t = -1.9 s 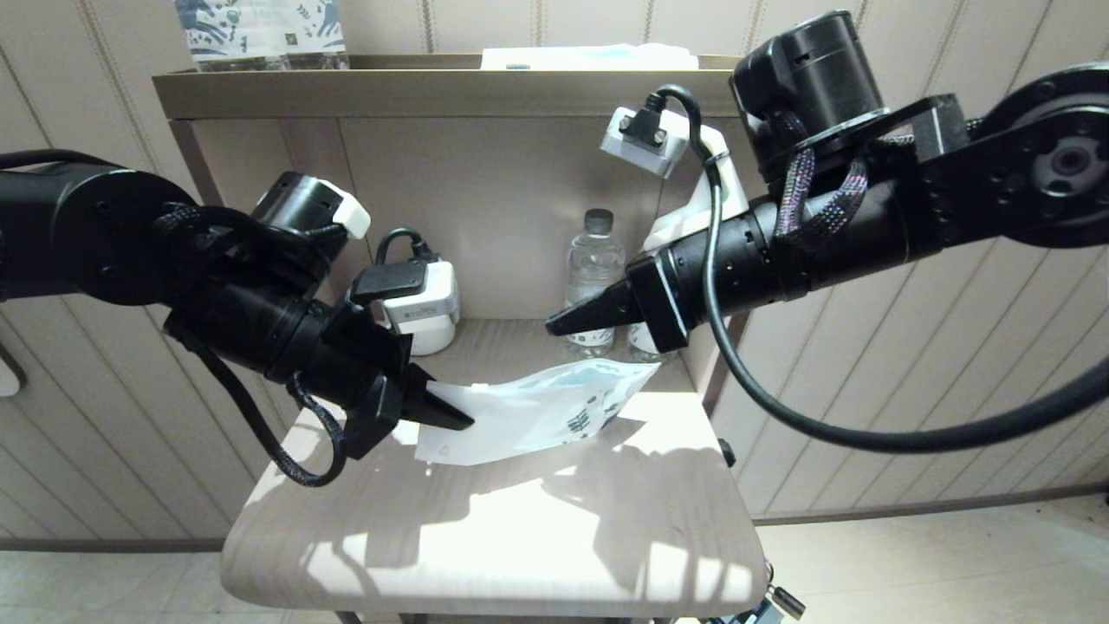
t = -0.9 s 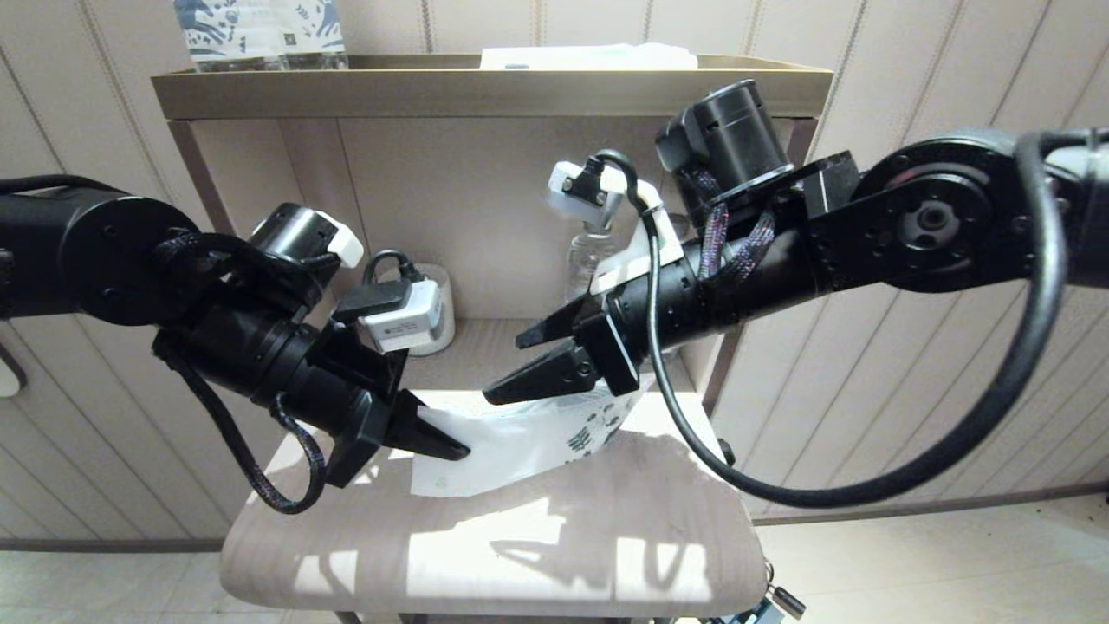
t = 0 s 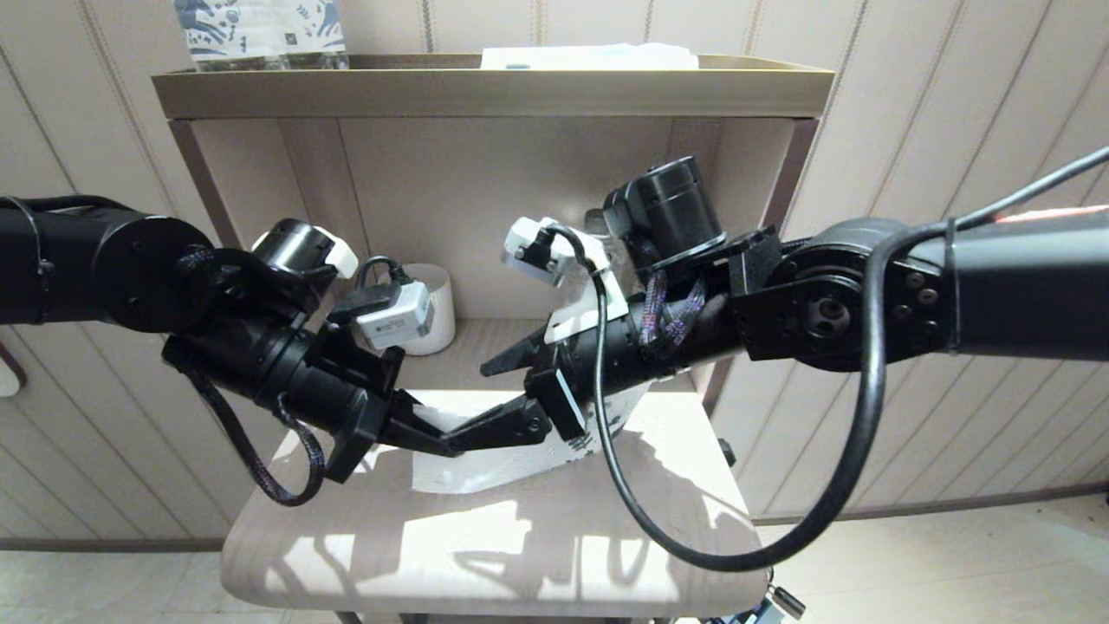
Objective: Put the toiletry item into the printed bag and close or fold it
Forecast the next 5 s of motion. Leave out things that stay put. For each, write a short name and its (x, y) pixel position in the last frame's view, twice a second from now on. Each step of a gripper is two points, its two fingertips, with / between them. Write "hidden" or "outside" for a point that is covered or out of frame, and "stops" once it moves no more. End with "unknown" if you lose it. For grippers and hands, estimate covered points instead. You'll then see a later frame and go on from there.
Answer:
white zip pouch with blue leaf print: (523, 435) (522, 433) (522, 435) (522, 433) (522, 436) (524, 436) (526, 434) (528, 433) (535, 429) (548, 424) (561, 418)
robot's right gripper: (449, 435)/(489, 364) (448, 440)/(488, 365) (446, 446)/(486, 370) (445, 440)/(483, 369) (438, 433)/(476, 376) (434, 444)/(477, 377) (432, 451)/(477, 379) (433, 448)/(480, 375) (450, 422)/(470, 392) (462, 406)/(465, 401) (502, 377)/(505, 373)

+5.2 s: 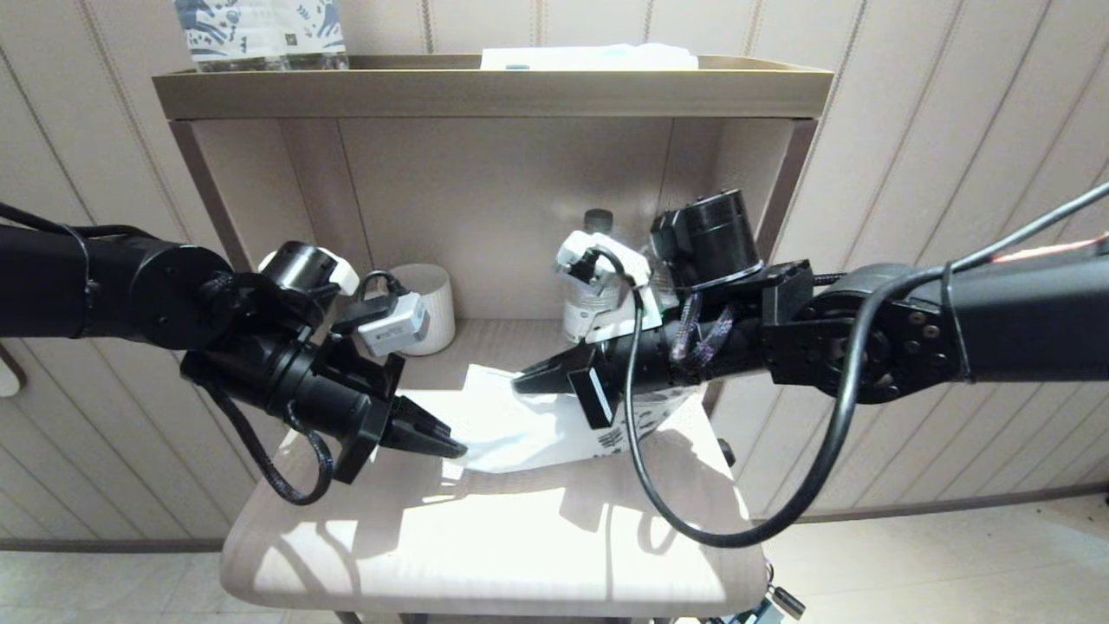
white zip pouch with blue leaf print: (567, 416) (595, 419) (601, 422) (596, 424) (589, 427) (581, 429) (571, 431) (561, 433) (559, 432) (557, 433) (550, 427)
robot's left gripper: (459, 451)/(459, 453) (459, 452)/(459, 453) (450, 433)/(450, 434) (429, 366)/(429, 366) (348, 382)/(347, 382) (305, 375)/(305, 376) (319, 343)/(320, 343) (371, 357)/(372, 358) (394, 358)/(410, 384) (423, 359)/(428, 399) (464, 377)/(470, 417)
robot's right gripper: (522, 377)/(525, 373) (541, 374)/(544, 370) (539, 372)/(542, 369) (528, 369)/(530, 366) (525, 375)/(528, 371) (519, 375)/(521, 371) (510, 377)/(513, 373) (495, 377)/(497, 373) (492, 375)/(495, 371) stops

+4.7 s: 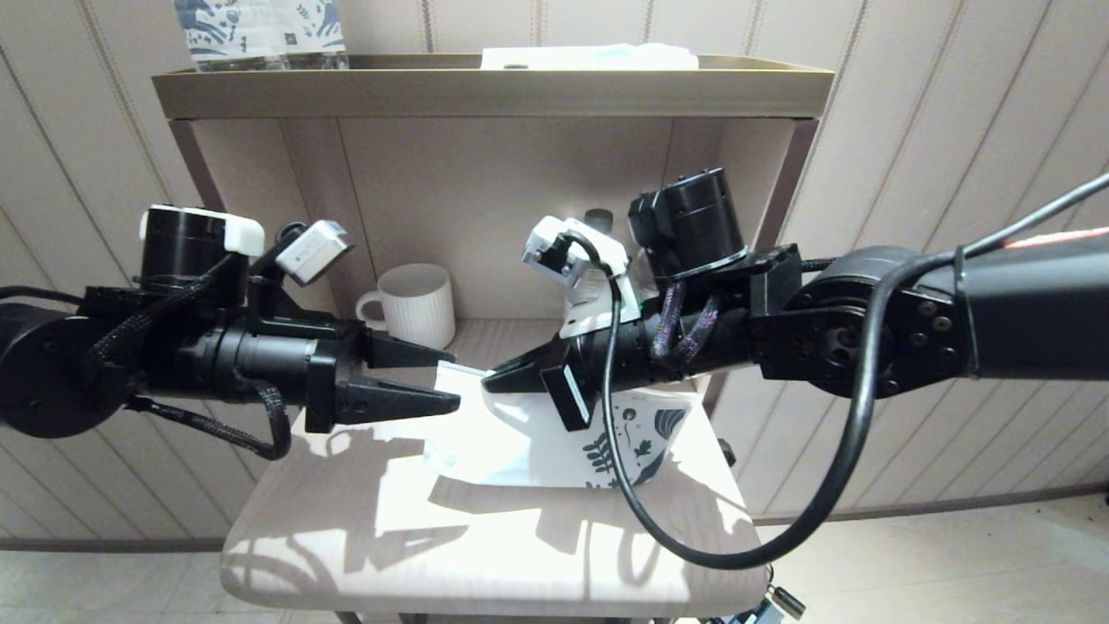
white zip pouch with blue leaf print: (554, 433) (545, 423) (539, 426) (539, 428) (539, 430) (537, 432) (527, 432) (533, 432) (535, 440) (523, 428) (516, 419)
robot's left gripper: (450, 362)/(454, 402) (470, 383)/(476, 425) (481, 380)/(490, 424) (484, 389)/(489, 412) (486, 399)/(486, 400) stops
robot's right gripper: (489, 378)/(492, 374) (483, 366)/(486, 362) (476, 368)/(479, 364) (473, 370)/(477, 366) (470, 374)/(473, 370) (505, 381)/(508, 377) (565, 392)/(567, 388) (651, 403)/(653, 399) (680, 410)/(682, 406) (644, 385)/(646, 382) (626, 384)/(629, 381)

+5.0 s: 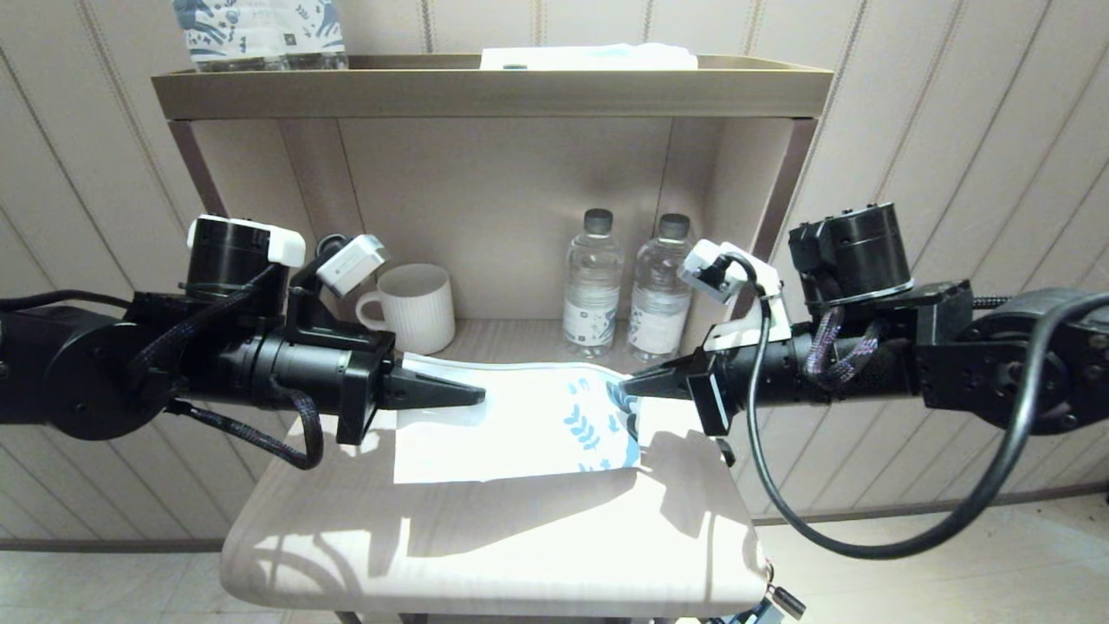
white zip pouch with blue leaf print: (516, 419) (525, 406) (527, 399) (520, 396) (516, 406) stops
robot's left gripper: (480, 394)/(480, 395) (473, 375)/(479, 400) (397, 316)/(404, 347) (210, 337)/(222, 368) (72, 461)/(140, 506) outside outside outside outside outside outside
robot's right gripper: (626, 384)/(629, 381) (627, 382)/(630, 379) (628, 373)/(630, 371) (616, 380)/(624, 372) (603, 377)/(637, 346) (675, 359)/(706, 325) (995, 444)/(998, 442) outside outside outside outside

